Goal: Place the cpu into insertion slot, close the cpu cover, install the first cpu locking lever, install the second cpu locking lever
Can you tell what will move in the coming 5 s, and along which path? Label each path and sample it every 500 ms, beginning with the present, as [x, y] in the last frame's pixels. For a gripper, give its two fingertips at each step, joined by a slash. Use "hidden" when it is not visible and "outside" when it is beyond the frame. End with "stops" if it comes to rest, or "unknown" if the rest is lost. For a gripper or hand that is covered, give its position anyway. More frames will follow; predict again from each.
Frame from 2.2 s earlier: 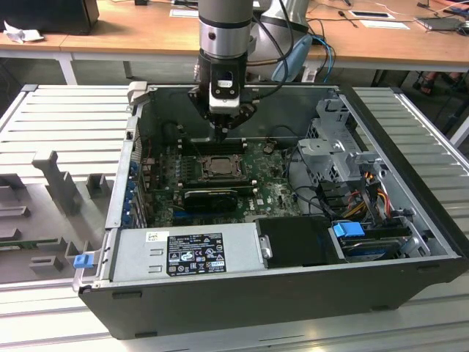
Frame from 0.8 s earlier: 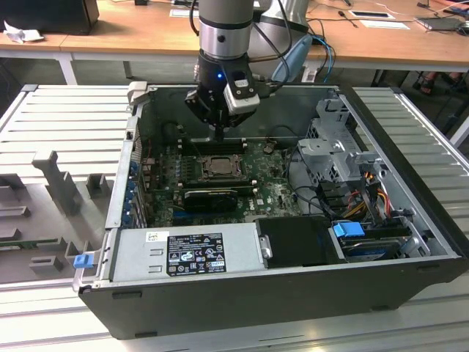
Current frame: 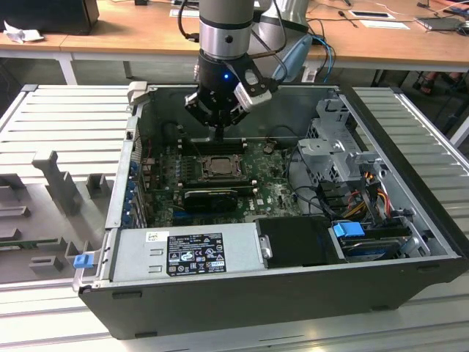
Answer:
gripper: [219, 141]/[219, 141] [215, 141]/[215, 141] [195, 142]/[195, 142] [187, 144]/[187, 144] [181, 145]/[181, 145] [182, 140]/[181, 140] [187, 140]/[186, 140] [189, 140]/[189, 140] [191, 140]/[191, 140] [192, 140]/[192, 140] [195, 140]/[195, 140]

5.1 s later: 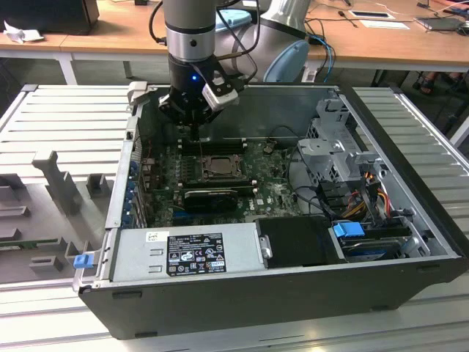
metal CPU locking lever: [200, 143] [208, 146] [215, 148] stops
gripper: [196, 140]/[195, 140] [200, 139]/[200, 140] [204, 139]/[204, 139] [209, 140]/[209, 140] [213, 139]/[212, 139] [215, 140]/[214, 140] [215, 143]/[215, 143] [215, 145]/[215, 145] [217, 146]/[217, 146] [219, 146]/[219, 146] [221, 146]/[221, 146]

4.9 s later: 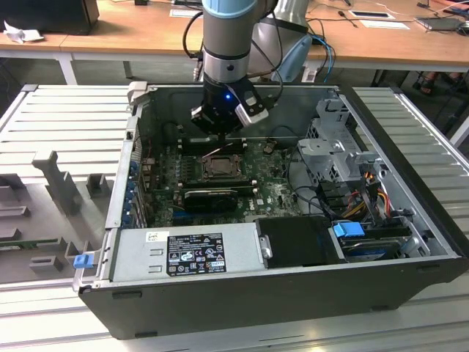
gripper: [221, 146]/[221, 146] [223, 146]/[223, 146] [226, 147]/[226, 147] [227, 148]/[226, 148] [227, 149]/[226, 149] [227, 149]/[226, 149] [227, 149]/[226, 149] [227, 151]/[226, 151] [227, 152]/[227, 152] stops

